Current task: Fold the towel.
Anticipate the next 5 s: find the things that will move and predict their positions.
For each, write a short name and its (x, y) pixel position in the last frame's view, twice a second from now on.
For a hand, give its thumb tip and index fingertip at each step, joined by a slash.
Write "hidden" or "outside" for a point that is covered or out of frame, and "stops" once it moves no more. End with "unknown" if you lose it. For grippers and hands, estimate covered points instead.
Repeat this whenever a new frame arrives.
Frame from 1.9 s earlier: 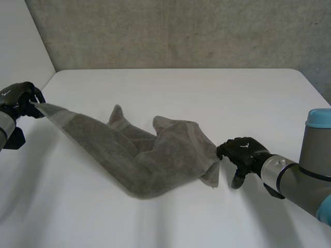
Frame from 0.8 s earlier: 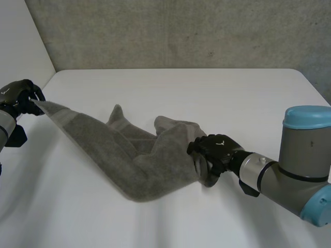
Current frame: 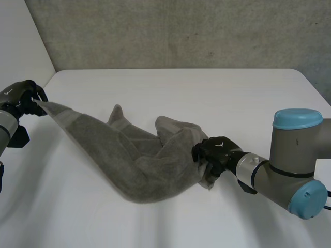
grey towel: (141, 153) (141, 147) (180, 95) (204, 91) (213, 110) (211, 117) (208, 123) (207, 122) (208, 118) (211, 122) (214, 131)
left robot hand: (45, 113)/(47, 102) (56, 111)/(57, 102) (70, 65)/(74, 59) (83, 69)/(83, 55) (109, 112)/(108, 87) (149, 145)/(155, 119) (166, 143)/(173, 124) (162, 137)/(168, 124) (150, 121)/(156, 112) (148, 121)/(154, 112) (152, 132)/(160, 120)
right robot hand: (209, 178)/(195, 161) (217, 143)/(212, 134) outside outside (242, 68)/(228, 61) (245, 86)/(231, 80) (240, 103)/(227, 96) (239, 101)/(227, 94) (248, 89)/(235, 81) (256, 96)/(242, 88) (262, 117)/(247, 110)

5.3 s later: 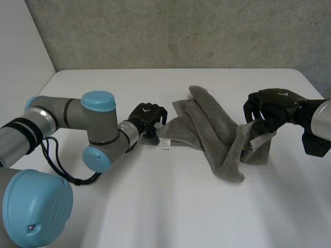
grey towel: (216, 136) (215, 135) (214, 133) (213, 132) (213, 135) (219, 133) (225, 131) (226, 135) (222, 140) (219, 126) (205, 68)
left robot hand: (155, 139)/(164, 125) (146, 128)/(153, 117) (136, 118)/(142, 110) (127, 107)/(130, 103) (133, 138)/(142, 112) (144, 138)/(153, 115) (157, 130)/(164, 117) (160, 138)/(166, 126) (156, 150)/(164, 135) (156, 133)/(162, 123) outside
right robot hand: (266, 130)/(250, 122) (271, 123)/(253, 116) (277, 116)/(257, 109) (282, 110)/(261, 102) (280, 120)/(259, 112) (291, 116)/(271, 107) (305, 108)/(287, 100) (307, 111)/(289, 103) (300, 118)/(281, 109) (293, 109)/(275, 100) outside

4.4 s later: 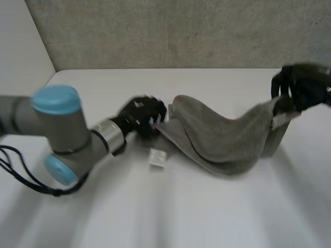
grey towel: (221, 137) (208, 80) (194, 22) (186, 65) (178, 134) (185, 138) stops
left robot hand: (156, 133)/(162, 123) outside outside outside (84, 147)/(87, 137) (103, 130)/(107, 121) (110, 112)/(112, 104) (109, 107)/(110, 99) (108, 105)/(109, 97) (108, 114)/(109, 107) (105, 125)/(107, 117)
right robot hand: (293, 109)/(275, 100) outside outside outside (273, 148)/(262, 141) (266, 141)/(245, 110) (249, 178)/(230, 152) (238, 183)/(221, 159) (234, 178)/(219, 157) (246, 162)/(235, 147) (276, 172)/(262, 141)

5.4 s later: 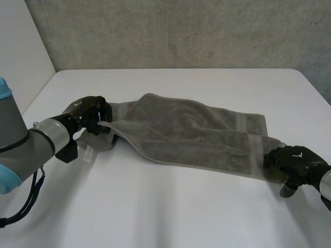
grey towel: (185, 137) (185, 136) (184, 135) (184, 134) (182, 132) (180, 132) (179, 130) (177, 128) (177, 128) (181, 121) (189, 134)
left robot hand: (108, 130)/(109, 122) (107, 129)/(109, 121) (107, 128)/(109, 121) (107, 127)/(109, 120) (107, 127)/(109, 119) (107, 126)/(109, 119) (105, 122)/(107, 114) (102, 116)/(105, 109) (103, 117)/(105, 110) (101, 114)/(103, 107) (62, 101)/(65, 92)
right robot hand: (284, 195)/(266, 166) (283, 185)/(267, 160) (283, 176)/(269, 154) (280, 168)/(268, 152) (280, 162)/(270, 151) (281, 154)/(271, 146) (270, 149)/(260, 139) (256, 144)/(246, 131) (253, 151)/(242, 132) (266, 122)/(255, 107) (285, 136)/(263, 117)

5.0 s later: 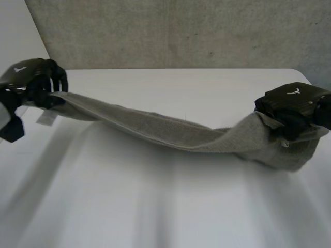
grey towel: (189, 134) (167, 161) (163, 164) (165, 163) (168, 162) (170, 161) (172, 160) (174, 159) (178, 158) (179, 158) (181, 156)
left robot hand: (62, 101)/(65, 92) (69, 132)/(70, 126) (76, 153)/(85, 129) (77, 172)/(91, 146) (77, 191)/(95, 167) (78, 203)/(97, 180) (81, 187)/(96, 168) (86, 181)/(100, 163) (91, 169)/(102, 153) (92, 155)/(98, 145) (98, 130)/(102, 123)
right robot hand: (285, 136)/(263, 117) (281, 177)/(259, 164) (276, 174)/(261, 160) (275, 172)/(262, 157) (274, 172)/(261, 157) (273, 173)/(260, 157) (272, 176)/(258, 159) (271, 177)/(258, 160) (270, 178)/(258, 161) (270, 179)/(258, 162) (272, 162)/(258, 145)

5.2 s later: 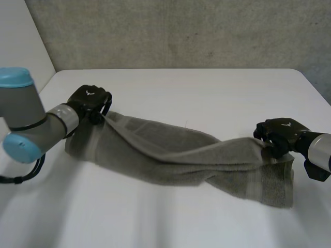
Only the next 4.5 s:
grey towel: (182, 156) (183, 157) (185, 157) (189, 154) (222, 151) (227, 153) (218, 155) (216, 155) (211, 156) (204, 158)
left robot hand: (100, 120)/(104, 114) (97, 122)/(106, 98) (94, 127)/(107, 88) (92, 139)/(107, 99) (84, 141)/(99, 99) (95, 138)/(111, 94) (150, 147)/(172, 102) (180, 152)/(195, 112) (168, 156)/(174, 118) (152, 163)/(154, 124)
right robot hand: (273, 156)/(258, 139) (278, 156)/(262, 124) (282, 165)/(265, 125) (293, 184)/(280, 163) (278, 114)/(264, 91) (217, 128)/(198, 104) (229, 175)/(205, 139) (259, 184)/(239, 150) (253, 168)/(236, 140) (239, 149)/(221, 122)

